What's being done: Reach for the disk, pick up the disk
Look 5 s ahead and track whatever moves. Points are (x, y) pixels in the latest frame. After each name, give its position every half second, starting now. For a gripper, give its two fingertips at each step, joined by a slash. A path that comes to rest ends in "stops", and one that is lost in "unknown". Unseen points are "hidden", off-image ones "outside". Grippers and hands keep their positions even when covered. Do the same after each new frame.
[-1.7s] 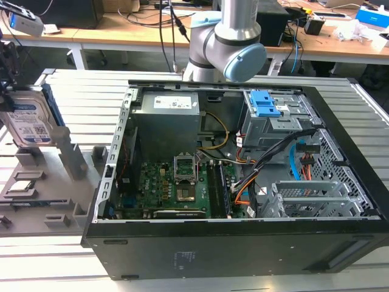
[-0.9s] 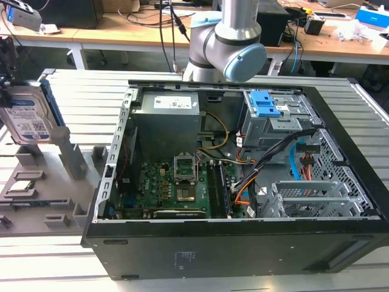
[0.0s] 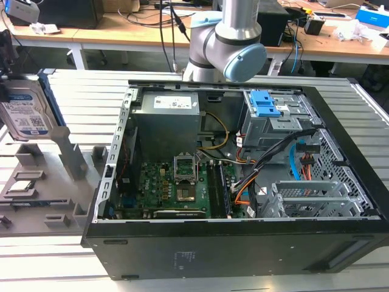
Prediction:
hard disk in blue caddy: (29, 106) (27, 104) (26, 101) (25, 98) (23, 95) (22, 92) (21, 89) (20, 86) (19, 83) (18, 80) (17, 78)
black robot gripper: (2, 101)/(7, 95) (2, 98)/(6, 92) (1, 95)/(5, 89) (0, 92)/(3, 86) (0, 89)/(2, 83) (0, 86)/(1, 80) outside outside outside outside outside

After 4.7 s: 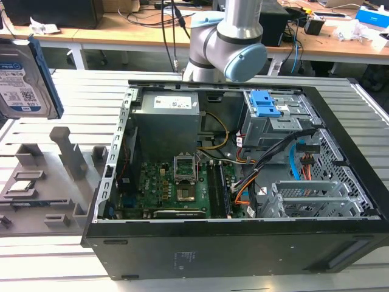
hard disk in blue caddy: (18, 79) (17, 77) (16, 74) (15, 72) (14, 69) (14, 66) (14, 63) (13, 60) (13, 58) (12, 54) (10, 49)

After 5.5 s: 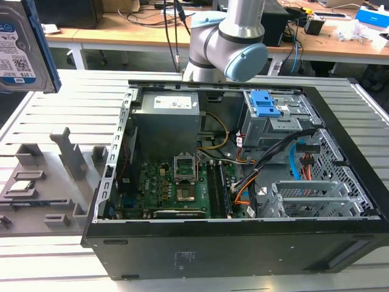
hard disk in blue caddy: (9, 46) (8, 42) (7, 39) (6, 36) (5, 32) (4, 30) (3, 28) (4, 28) (8, 28) (20, 28) (31, 28)

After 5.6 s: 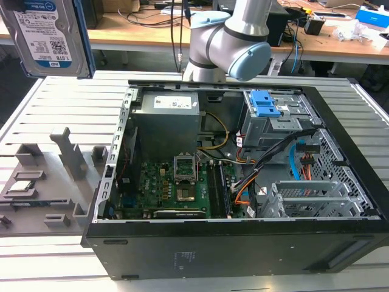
hard disk in blue caddy: (46, 29) (57, 29) (68, 29) (79, 29) (90, 29) (105, 29) (121, 30) (133, 30) (144, 30) (155, 30) (167, 30)
black robot gripper: (17, 11)/(23, 7) (29, 11)/(35, 8) (41, 12)/(46, 8) (54, 12)/(58, 9) (66, 13)/(70, 9) (83, 14)/(86, 9) (100, 14)/(103, 10) (113, 15)/(115, 11) (125, 15)/(127, 11) (137, 16)/(139, 11) (150, 16)/(151, 12)

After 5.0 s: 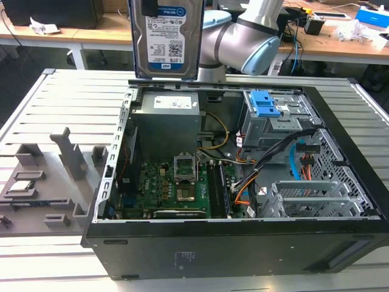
hard disk in blue caddy: (167, 30) (175, 31) (185, 31) (193, 31) (201, 31) (209, 31) (217, 31) (224, 32) (230, 32) stops
black robot gripper: (150, 16)/(151, 12) (159, 16)/(160, 12) (169, 16)/(170, 12) (178, 17)/(178, 13) (187, 17)/(187, 13) (196, 17)/(195, 13) (204, 17)/(204, 13) (213, 18)/(212, 13) (219, 18)/(218, 14) stops

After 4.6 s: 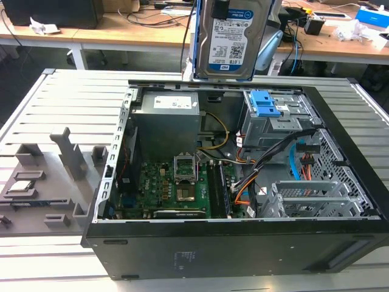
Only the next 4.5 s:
hard disk in blue caddy: (231, 32) (232, 34) (233, 36) (235, 39) (236, 42) (238, 45) (239, 48) (241, 52) (243, 56) (244, 60)
black robot gripper: (219, 18)/(218, 14) (220, 21)/(219, 16) (221, 23)/(220, 19) (222, 26)/(221, 22) (223, 30)/(222, 25) (224, 33)/(223, 27) (225, 36)/(224, 31) (226, 40)/(225, 34) (228, 44)/(227, 38) (229, 48)/(228, 41)

